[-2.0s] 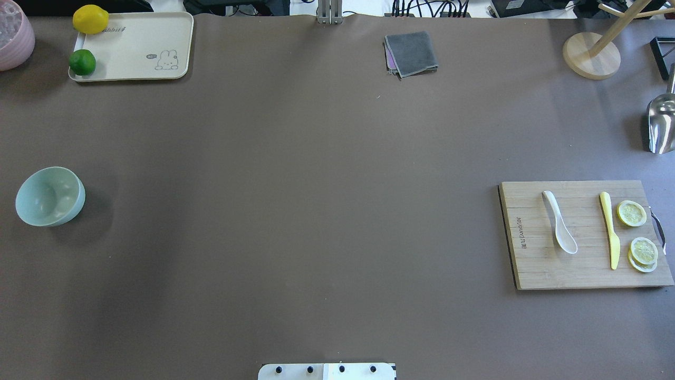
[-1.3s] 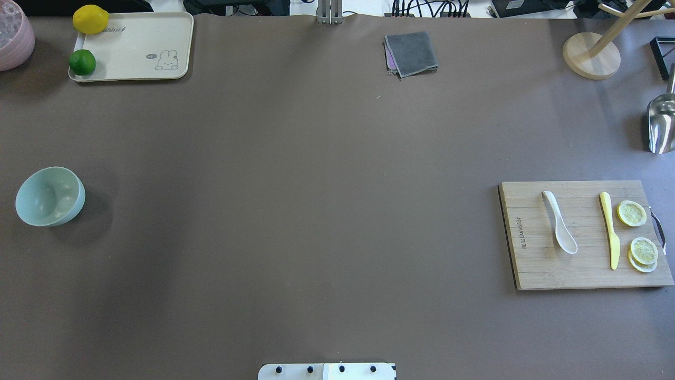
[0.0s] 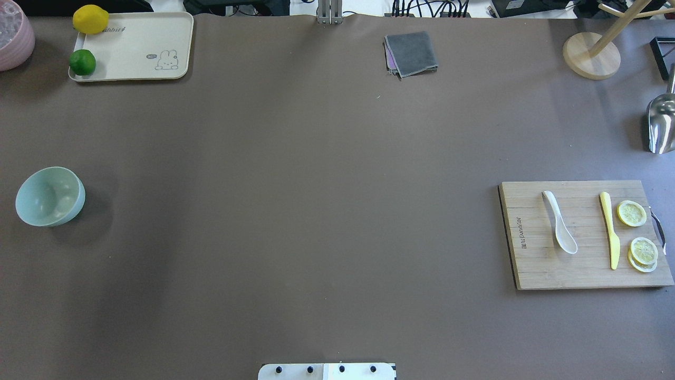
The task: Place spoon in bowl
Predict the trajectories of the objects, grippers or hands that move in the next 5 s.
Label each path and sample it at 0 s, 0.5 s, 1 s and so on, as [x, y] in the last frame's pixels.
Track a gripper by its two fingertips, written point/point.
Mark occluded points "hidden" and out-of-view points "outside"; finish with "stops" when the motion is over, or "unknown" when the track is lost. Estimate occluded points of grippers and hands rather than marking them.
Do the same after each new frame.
light green bowl: [50, 196] [50, 196] [50, 196] [50, 196] [50, 196] [50, 196] [50, 196] [54, 194] [69, 185] [143, 160] [235, 175]
robot's left gripper: outside outside outside outside outside outside/[16, 179] [2, 176]/[30, 180] [21, 187]/[43, 191] [44, 183]/[45, 183] [109, 159]/[111, 159] [209, 173]/[211, 173]
robot's right gripper: outside outside outside outside outside outside outside outside outside [623, 169]/[659, 165] [572, 179]/[608, 176]

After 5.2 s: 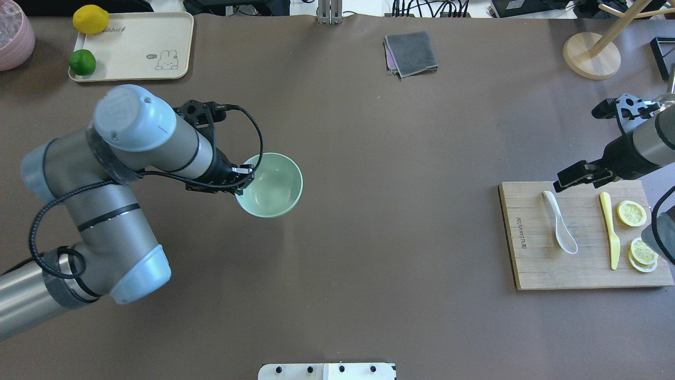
light green bowl: [269, 185] [319, 212] [329, 223] [333, 229] stops
white ceramic spoon: [561, 224] [561, 224] [561, 224] [562, 224] [553, 219] [505, 194] [434, 200] [365, 220] [340, 222] [334, 223] [334, 223]
robot's left gripper: [237, 189]/[239, 188] [291, 218]/[292, 218] [301, 229]/[303, 229] [303, 233]/[305, 233] [295, 230]/[314, 227] [233, 195]/[275, 194] [136, 165]/[177, 171] [104, 154]/[144, 163] [107, 153]/[146, 161] [108, 153]/[147, 161] [99, 151]/[138, 160]
robot's right gripper: [557, 187]/[593, 183] [537, 204]/[571, 199] [540, 208]/[567, 204] [547, 209]/[558, 207] [544, 206]/[550, 205] [500, 172]/[507, 172] [399, 181]/[407, 182] [346, 203]/[354, 205] [341, 198]/[348, 199] [328, 193]/[357, 199] [364, 179]/[406, 188]

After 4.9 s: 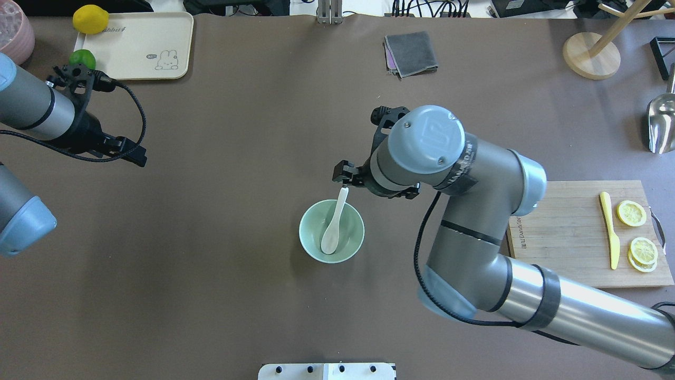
robot's left gripper: [104, 152]/[143, 161] [56, 144]/[94, 158] outside outside outside outside outside outside outside stops
robot's right gripper: [347, 183]/[389, 193] [448, 167]/[491, 169] [580, 160]/[621, 153] outside outside outside outside outside stops

